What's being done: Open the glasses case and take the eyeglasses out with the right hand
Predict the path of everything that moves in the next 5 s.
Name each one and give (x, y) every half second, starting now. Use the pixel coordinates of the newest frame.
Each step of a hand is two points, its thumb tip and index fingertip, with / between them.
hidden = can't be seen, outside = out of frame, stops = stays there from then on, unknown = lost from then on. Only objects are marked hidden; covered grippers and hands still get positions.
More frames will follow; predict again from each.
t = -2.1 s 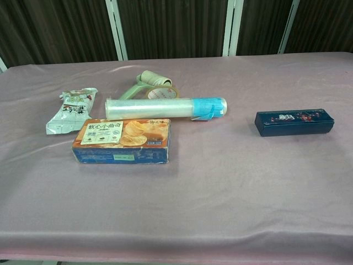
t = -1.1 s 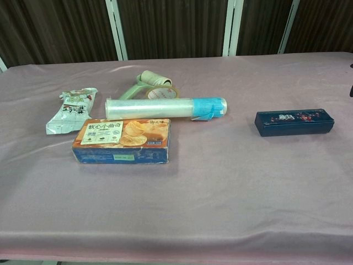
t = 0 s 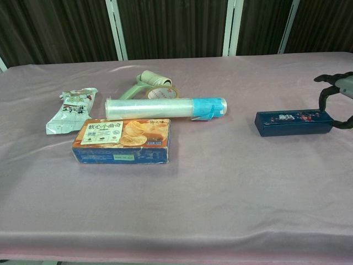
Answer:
dark blue glasses case: (295, 123) (295, 122) (295, 120) (293, 118) (290, 117) (288, 118) (278, 123) (260, 142) (278, 167) (313, 176) (318, 169)
thin-framed eyeglasses: hidden hidden hidden hidden hidden hidden hidden (273, 141) (286, 157) (305, 160) (307, 155)
right robot hand: (330, 123)/(322, 110) (328, 119)/(322, 112) (327, 105)/(322, 106) (318, 93)/(314, 93) (309, 91)/(299, 80) (300, 114)/(283, 94) (283, 146)/(265, 127) (301, 181)/(275, 155) (340, 196)/(315, 171) (352, 169)/(348, 156) (345, 145)/(327, 129)

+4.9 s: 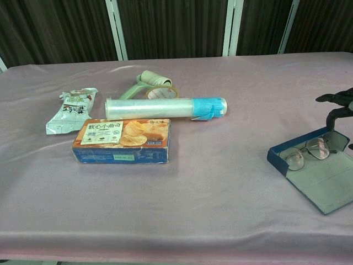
dark blue glasses case: (318, 169) (318, 169) (318, 169) (318, 169) (314, 164) (304, 150) (296, 138) (296, 133) (306, 123) (312, 117) (312, 117)
thin-framed eyeglasses: (307, 155) (307, 155) (307, 155) (306, 154) (302, 150) (293, 135) (291, 130) (302, 147) (314, 165) stops
right robot hand: (349, 146)/(330, 130) (321, 136)/(308, 125) (309, 144)/(299, 135) (303, 144)/(295, 137) (299, 139)/(293, 132) (293, 125)/(289, 117) (287, 112)/(284, 104) (288, 107)/(285, 99) (299, 101)/(294, 91) (309, 105)/(295, 85) (320, 127)/(303, 108)

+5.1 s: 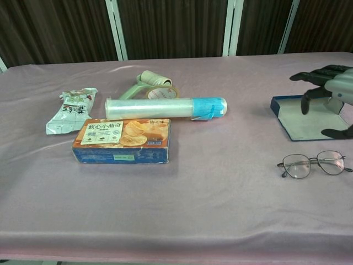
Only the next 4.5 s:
thin-framed eyeglasses: (314, 165) (314, 165) (314, 165) (314, 165) (315, 166) (286, 159) (221, 165) (200, 180) stops
right robot hand: (322, 132)/(305, 113) (327, 157)/(313, 142) (318, 163)/(309, 153) (314, 164)/(311, 159) (313, 164)/(314, 162) (285, 156)/(285, 155) (219, 162)/(218, 160) (204, 170)/(193, 161) (222, 162)/(194, 128) outside

